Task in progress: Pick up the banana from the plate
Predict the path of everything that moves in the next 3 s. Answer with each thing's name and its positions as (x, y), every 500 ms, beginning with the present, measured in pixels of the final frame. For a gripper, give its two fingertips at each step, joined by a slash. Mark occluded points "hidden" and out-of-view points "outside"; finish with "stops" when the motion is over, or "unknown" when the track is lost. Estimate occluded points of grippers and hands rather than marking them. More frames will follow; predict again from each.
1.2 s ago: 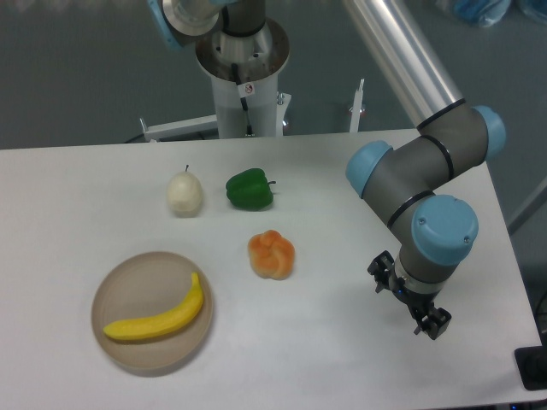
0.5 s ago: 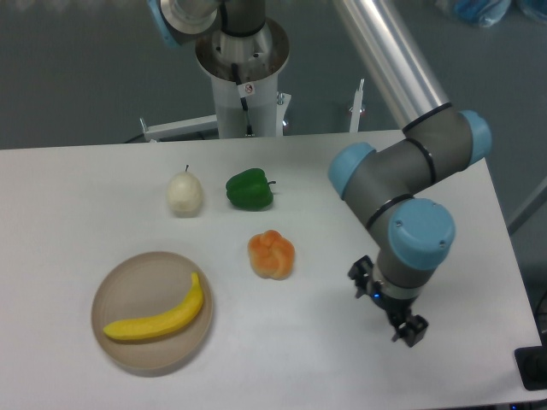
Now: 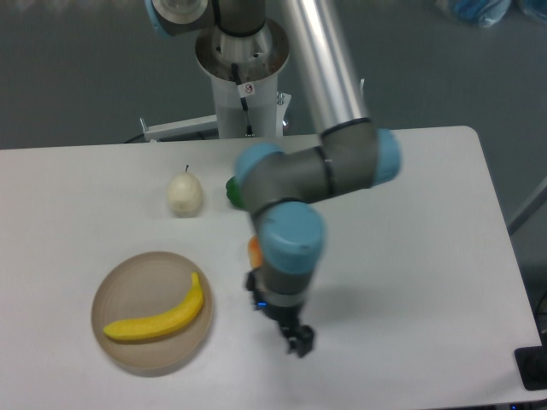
yellow banana: (162, 322) (162, 322) (162, 322) (160, 325) (175, 323) (245, 305) (346, 281)
gripper: (300, 349)/(269, 310) (193, 346)/(164, 308) (178, 344)/(151, 309) (170, 335)/(162, 325) (170, 328)/(166, 324) (262, 304)/(257, 300) (374, 277)/(369, 272)

